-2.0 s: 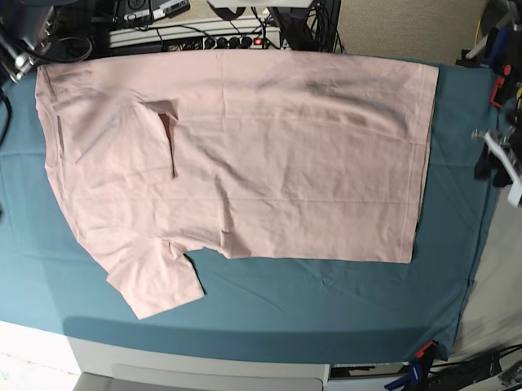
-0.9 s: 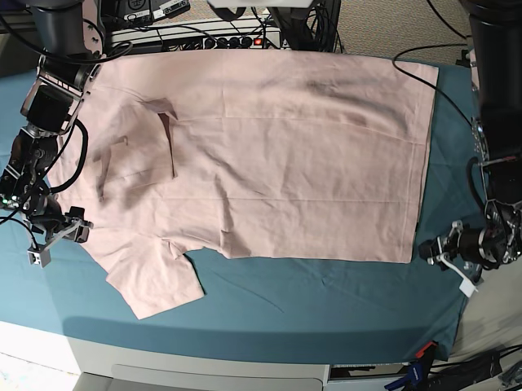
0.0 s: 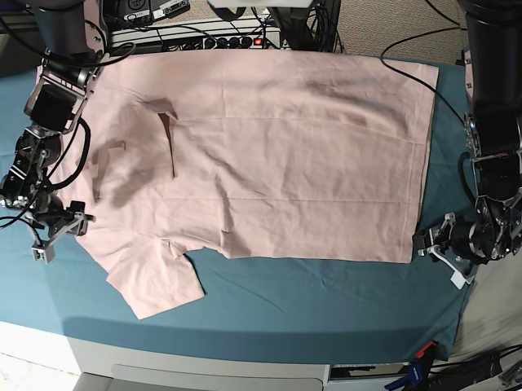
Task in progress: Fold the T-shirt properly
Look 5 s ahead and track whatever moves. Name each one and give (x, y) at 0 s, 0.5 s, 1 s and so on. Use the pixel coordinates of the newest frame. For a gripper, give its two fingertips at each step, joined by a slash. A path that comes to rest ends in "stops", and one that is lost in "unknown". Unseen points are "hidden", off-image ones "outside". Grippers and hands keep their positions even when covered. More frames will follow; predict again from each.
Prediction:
pink T-shirt: (231, 160) (231, 160) (231, 160) (231, 160) (231, 160) (231, 160) (231, 160) (231, 160) (231, 160) (230, 155) (228, 143)
robot's left gripper: (428, 243)/(416, 248) (407, 250)/(395, 254) (400, 252)/(399, 252) (398, 254)/(397, 255) (397, 255)/(396, 255) (397, 255)/(396, 255) (397, 255)/(396, 255) (391, 262)/(391, 262) (403, 261)/(403, 261) (417, 235)/(417, 235) (433, 218)/(432, 218)
robot's right gripper: (88, 222)/(72, 220) (94, 217)/(77, 215) (74, 229)/(57, 225) (74, 241)/(58, 235) (84, 222)/(67, 214) (95, 229)/(78, 221) (100, 232)/(87, 227) (90, 228)/(88, 228) (86, 213)/(85, 213) (85, 206)/(84, 206) (77, 187)/(75, 188)

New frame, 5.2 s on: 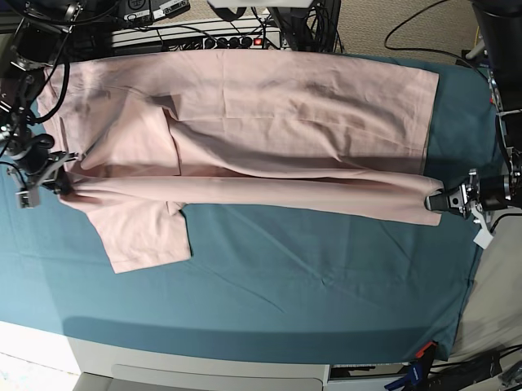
pink T-shirt: (228, 137) (227, 127) (227, 124) (227, 122) stops
robot's left gripper: (431, 212)/(431, 212) (422, 192)/(421, 192) (425, 183)/(424, 183) (424, 178)/(424, 178) (424, 178)/(424, 178) (425, 181)/(421, 182) (427, 211)/(419, 206) stops
robot's right gripper: (69, 185)/(68, 185) (51, 170)/(50, 170) (55, 154)/(54, 154) (54, 142)/(52, 143) (53, 139)/(51, 140) (57, 140)/(46, 142) (33, 192)/(15, 191) (78, 215)/(68, 207) (125, 209)/(112, 205) (117, 199)/(116, 199) (118, 192)/(117, 192)

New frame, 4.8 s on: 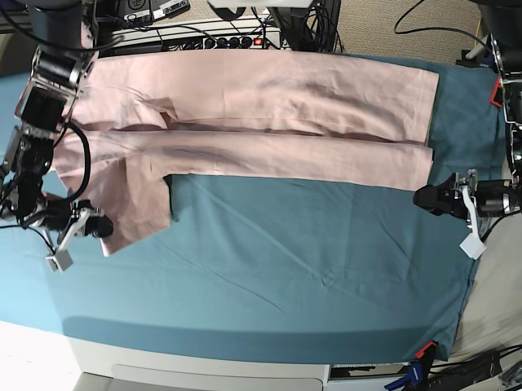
pink T-shirt: (228, 122) (232, 120) (235, 117) stops
robot's left gripper: (426, 211)/(418, 206) (426, 212)/(418, 206) (426, 212)/(418, 206) (425, 211)/(417, 206) (432, 209)/(424, 204) (441, 140)/(432, 136) (402, 143)/(395, 140) (417, 154)/(410, 151) (410, 158)/(403, 155) (407, 159)/(400, 157) (410, 163)/(400, 160)
robot's right gripper: (112, 221)/(111, 221) (133, 139)/(132, 140) (155, 81)/(154, 82) (180, 78)/(167, 89) (190, 96)/(179, 109) (126, 124)/(110, 130) stops

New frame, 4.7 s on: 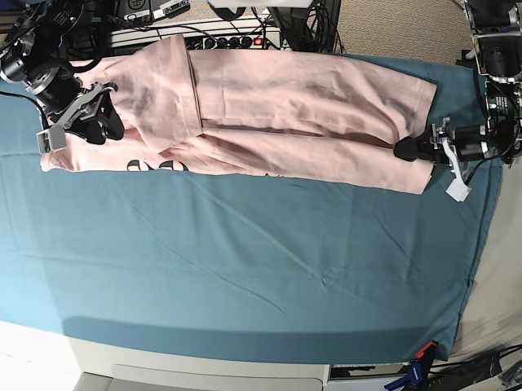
pink T-shirt: (237, 114) (237, 115) (233, 115) (205, 113) (185, 112) (181, 112) stops
robot's left gripper: (409, 162)/(400, 159) (406, 160)/(405, 160) (396, 168)/(395, 167) (296, 127)/(294, 125) (227, 133)/(226, 130) (227, 137)/(226, 134) (218, 139)/(216, 136) (217, 145)/(209, 132) (221, 142)/(220, 141) (274, 169)/(274, 168) (292, 152)/(291, 152)
robot's right gripper: (124, 127)/(108, 132) (124, 127)/(108, 133) (96, 133)/(78, 135) (80, 131)/(62, 132) stops

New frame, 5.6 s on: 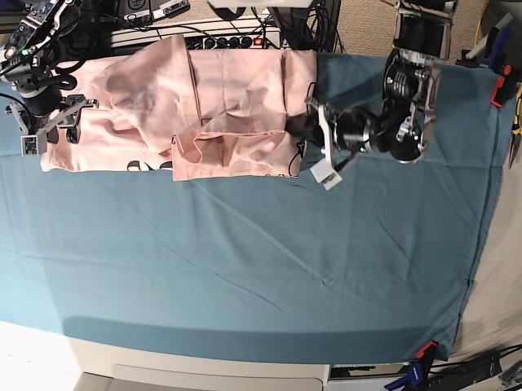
robot's left gripper: (290, 134)/(290, 134) (276, 131)/(275, 130) (275, 124)/(274, 123) (255, 121)/(254, 120) (251, 111)/(251, 110) (210, 81)/(210, 80) (206, 82)/(205, 81) (221, 78)/(221, 76) (225, 89)/(219, 74) stops
robot's right gripper: (79, 132)/(61, 132) (79, 132)/(61, 132) (80, 133)/(62, 133) (81, 134)/(63, 134) (81, 134)/(63, 135) (81, 135)/(63, 135) (71, 129)/(46, 128) (9, 135)/outside (19, 158)/(16, 147) (63, 132)/(54, 123) (71, 130)/(61, 121)

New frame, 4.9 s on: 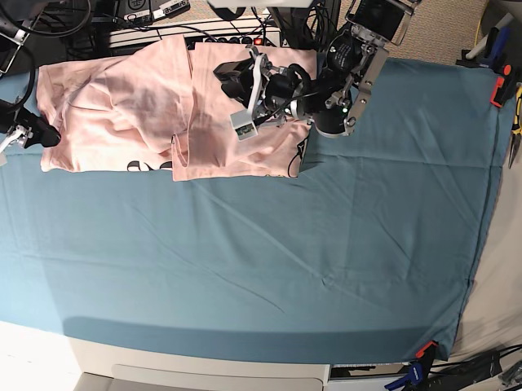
pink T-shirt: (179, 111) (179, 111) (179, 111) (179, 111) (179, 111) (181, 111) (190, 111) (207, 110) (223, 110) (230, 110) (231, 110)
robot's left gripper: (224, 89)/(218, 75) (224, 89)/(218, 75) (224, 89)/(218, 75) (224, 89)/(218, 75) (224, 88)/(218, 74) (224, 88)/(218, 74) (224, 88)/(218, 74) (227, 86)/(220, 72) (226, 81)/(220, 67) (250, 101)/(242, 88) (342, 144)/(332, 133)
robot's right gripper: (65, 128)/(56, 120) (73, 132)/(64, 124) (62, 131)/(47, 127) (72, 131)/(58, 126) (70, 127)/(68, 126) (87, 141)/(86, 140) (87, 151)/(86, 150) (152, 122)/(150, 123) (209, 118)/(207, 119) (252, 118)/(249, 119) (259, 129)/(257, 130)

